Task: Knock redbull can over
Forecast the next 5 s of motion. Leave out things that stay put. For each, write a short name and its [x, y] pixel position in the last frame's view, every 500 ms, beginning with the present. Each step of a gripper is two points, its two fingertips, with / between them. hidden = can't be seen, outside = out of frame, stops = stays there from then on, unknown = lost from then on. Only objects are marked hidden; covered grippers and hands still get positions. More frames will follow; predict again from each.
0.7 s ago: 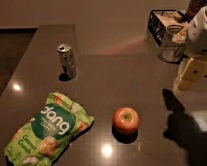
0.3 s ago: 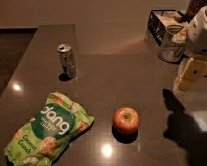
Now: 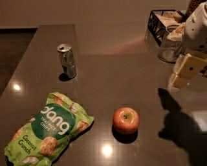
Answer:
slim silver Red Bull can: [67, 61] [67, 61] [67, 61] [67, 61] [67, 61] [67, 61] [67, 61] [67, 61] [67, 61] [70, 60] [78, 58]
robot gripper with yellow fingers: [172, 89]/[169, 37] [153, 83]/[151, 33] [131, 78]/[132, 31] [111, 75]/[116, 30] [95, 70]/[106, 30] [77, 70]/[93, 33] [65, 69]/[83, 36] [56, 68]/[74, 39] [56, 64]/[69, 44] [61, 59]/[69, 48] [70, 56]/[78, 46]

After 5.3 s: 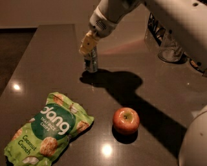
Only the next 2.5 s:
slim silver Red Bull can: [90, 55] [105, 54] [112, 55] [107, 60] [103, 64] [100, 67]
robot gripper with yellow fingers: [83, 53]/[90, 43] [98, 53]/[104, 43] [106, 56]/[110, 46] [103, 62]/[106, 52] [101, 69]/[103, 57] [100, 73]/[100, 61]

